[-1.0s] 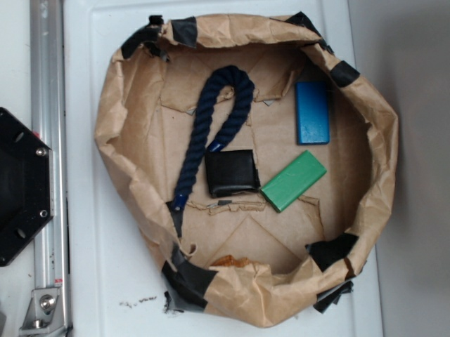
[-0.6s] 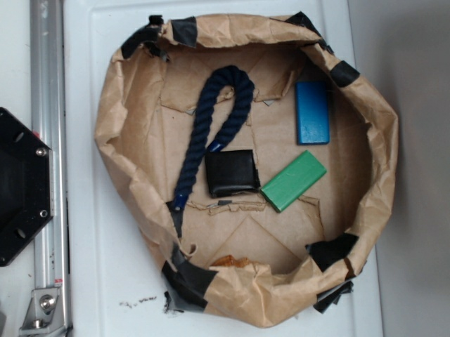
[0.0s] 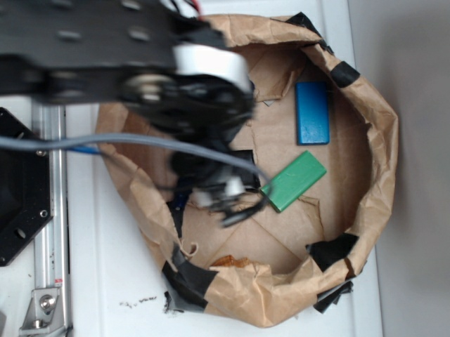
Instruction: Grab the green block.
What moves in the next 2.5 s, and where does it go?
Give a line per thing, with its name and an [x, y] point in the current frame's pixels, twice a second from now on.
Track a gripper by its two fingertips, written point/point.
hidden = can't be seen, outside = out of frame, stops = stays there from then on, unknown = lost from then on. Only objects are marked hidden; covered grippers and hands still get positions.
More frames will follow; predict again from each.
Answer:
green block: [293, 181] [293, 181] [293, 181] [293, 181] [288, 185] [258, 144]
black wallet: [231, 173] [232, 174] [234, 183] [236, 179] [230, 175] [220, 175]
robot gripper: [185, 135]/[191, 176] [236, 137]/[248, 176] [255, 156]/[271, 195] [276, 161]/[297, 200] [282, 166]/[301, 197] [254, 121]/[263, 161]

